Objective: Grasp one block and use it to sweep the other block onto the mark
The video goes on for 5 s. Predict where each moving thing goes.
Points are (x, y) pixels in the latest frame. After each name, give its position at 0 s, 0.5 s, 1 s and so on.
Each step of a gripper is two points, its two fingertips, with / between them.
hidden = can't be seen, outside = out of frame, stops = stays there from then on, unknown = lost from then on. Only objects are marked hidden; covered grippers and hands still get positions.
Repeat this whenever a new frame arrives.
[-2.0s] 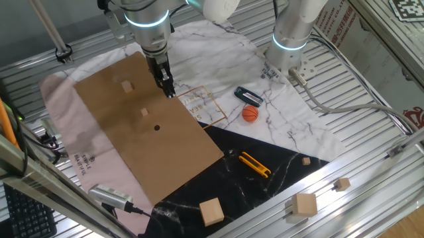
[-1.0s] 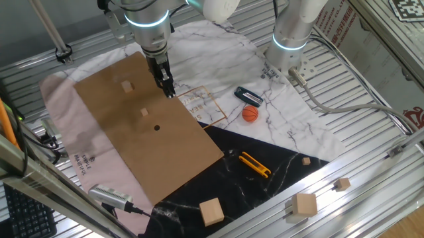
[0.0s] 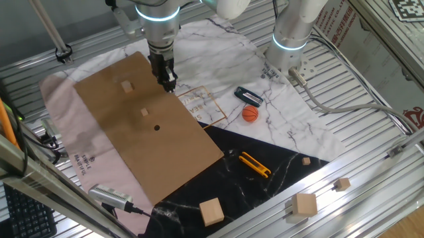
gripper: (168, 94)/(160, 82) (164, 89)/(163, 88) (163, 89)/(163, 89) (164, 89)/(164, 89) (163, 89)/(163, 89) (164, 89)/(164, 89) (155, 81)/(155, 81) (143, 78)/(143, 78) (140, 82)/(140, 82) (136, 85)/(136, 85) (132, 82)/(132, 82)

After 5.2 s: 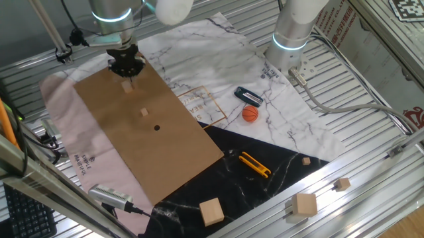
gripper: (132, 81)/(132, 81) (128, 80)/(128, 80) (125, 82)/(125, 82) (122, 81)/(122, 81) (123, 82)/(123, 82) (126, 82)/(126, 82) (127, 81)/(127, 81) (127, 82)/(127, 82) (130, 80)/(123, 84) (134, 79)/(120, 86) (134, 81)/(121, 88)

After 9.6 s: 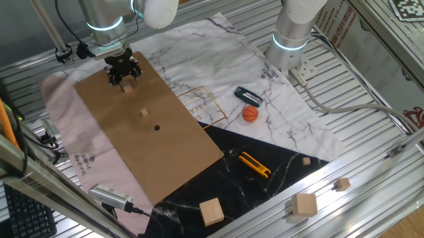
gripper: (136, 82)/(122, 88) (136, 83)/(122, 88) (136, 83)/(122, 89) (137, 84)/(123, 90) (137, 85)/(123, 91) (137, 85)/(123, 91) (133, 87)/(127, 90) (133, 88)/(127, 90) (131, 88)/(125, 90) (132, 91)/(126, 94) (133, 94)/(127, 97)

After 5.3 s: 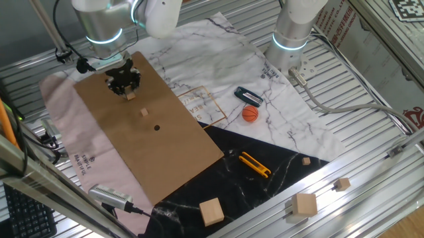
larger wooden block: (129, 93) (132, 95) (136, 99) (136, 102) (138, 104) (138, 105) (139, 106) (139, 106) (141, 107) (142, 110) (144, 112)
gripper: (134, 94)/(127, 97) (136, 95)/(130, 98) (140, 100)/(134, 103) (140, 103)/(134, 106) (142, 105)/(135, 108) (142, 106)/(136, 110) (143, 107)/(136, 110) (144, 107)/(138, 110) (145, 108)/(138, 111) (146, 110)/(139, 113) (148, 113)/(141, 117)

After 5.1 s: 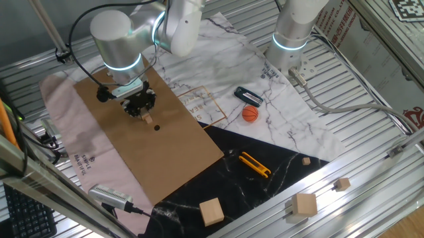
larger wooden block: (144, 113) (144, 113) (145, 114) (146, 115) (146, 115) (147, 117) (148, 119) stops
small wooden cube: (148, 120) (149, 120) (150, 121) (150, 122) (151, 123) (151, 124) (152, 125) (153, 126) stops
gripper: (148, 114)/(142, 117) (148, 114)/(142, 117) (148, 114)/(142, 118) (149, 116)/(143, 119) (150, 116)/(143, 119) (150, 117)/(144, 120) (151, 119)/(145, 122) (152, 120)/(145, 124) stops

